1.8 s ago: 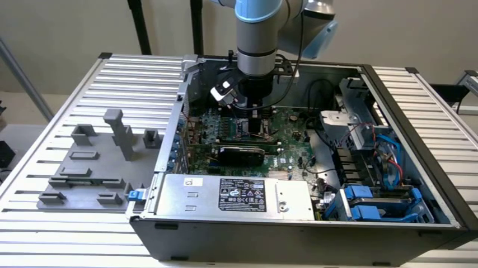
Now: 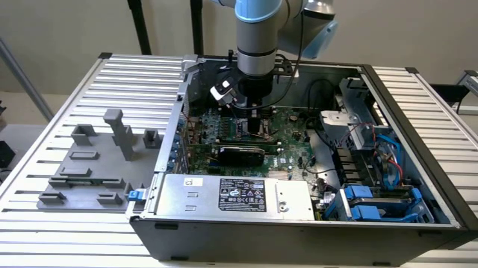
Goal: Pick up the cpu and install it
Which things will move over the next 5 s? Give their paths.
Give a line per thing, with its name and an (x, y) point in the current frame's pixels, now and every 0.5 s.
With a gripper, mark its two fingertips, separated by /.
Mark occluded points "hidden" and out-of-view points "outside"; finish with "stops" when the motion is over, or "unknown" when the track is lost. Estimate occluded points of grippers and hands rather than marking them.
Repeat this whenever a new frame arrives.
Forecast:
gripper: (254, 136)/(254, 121) (253, 136)/(254, 121) (253, 135)/(254, 121) (253, 136)/(254, 121) (254, 136)/(254, 121) (254, 135)/(254, 120) (254, 134)/(254, 119) (254, 132)/(254, 117) (253, 130)/(254, 119) (254, 127)/(254, 122) (254, 125)/(254, 125)

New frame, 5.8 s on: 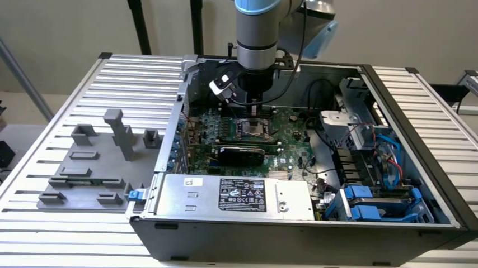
gripper: (254, 125)/(254, 125) (254, 125)/(254, 125) (254, 124)/(254, 124) (258, 120)/(258, 120) (264, 115)/(264, 115) (273, 112)/(273, 112) (282, 112)/(282, 112) (292, 112)/(292, 112) (298, 113)/(298, 113) (298, 116)/(298, 116) (294, 118)/(294, 118)

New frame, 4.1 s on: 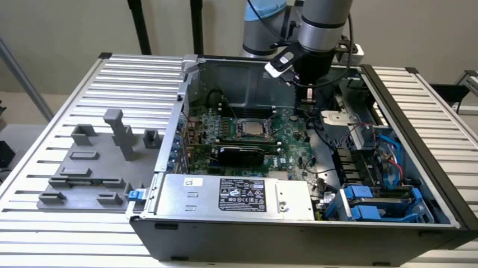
metal CPU socket cover frame: (273, 122) (273, 122) (271, 122) (269, 121) (264, 122) (259, 123) (255, 124) (255, 125) stops
gripper: (298, 114)/(298, 113) (297, 116)/(297, 116) (293, 118)/(293, 118) (287, 118)/(287, 118) (279, 118)/(279, 118) (272, 118)/(272, 117) (264, 117)/(264, 117) (256, 117)/(256, 117) (248, 117)/(248, 117) (243, 120)/(243, 120) (241, 123)/(241, 122)

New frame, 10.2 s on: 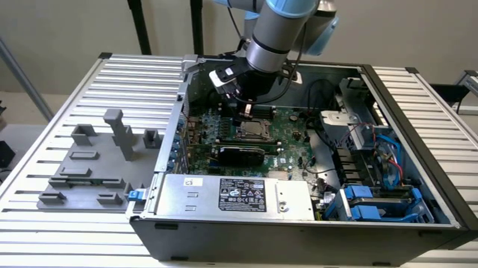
gripper: (236, 125)/(236, 125) (229, 123)/(229, 123) (222, 119)/(222, 119) (220, 117)/(220, 116) (221, 115)/(221, 115) (221, 111)/(221, 111) (222, 109)/(222, 109) (223, 108)/(223, 108) (222, 107)/(222, 107) stops

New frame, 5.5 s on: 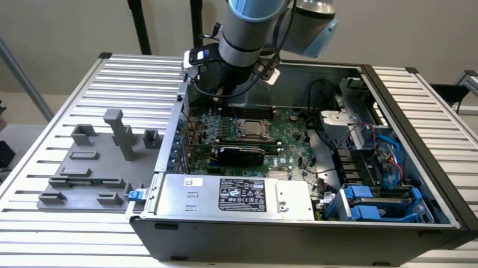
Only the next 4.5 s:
thin metal socket lever: (233, 111) (235, 110) (237, 110) (241, 111) (246, 112) stops
gripper: (223, 103)/(223, 102) (224, 102)/(224, 102) (228, 103)/(228, 102) (232, 103)/(232, 103) (237, 103)/(237, 103) (238, 104)/(238, 104) (238, 108)/(238, 107) (238, 111)/(238, 110) stops

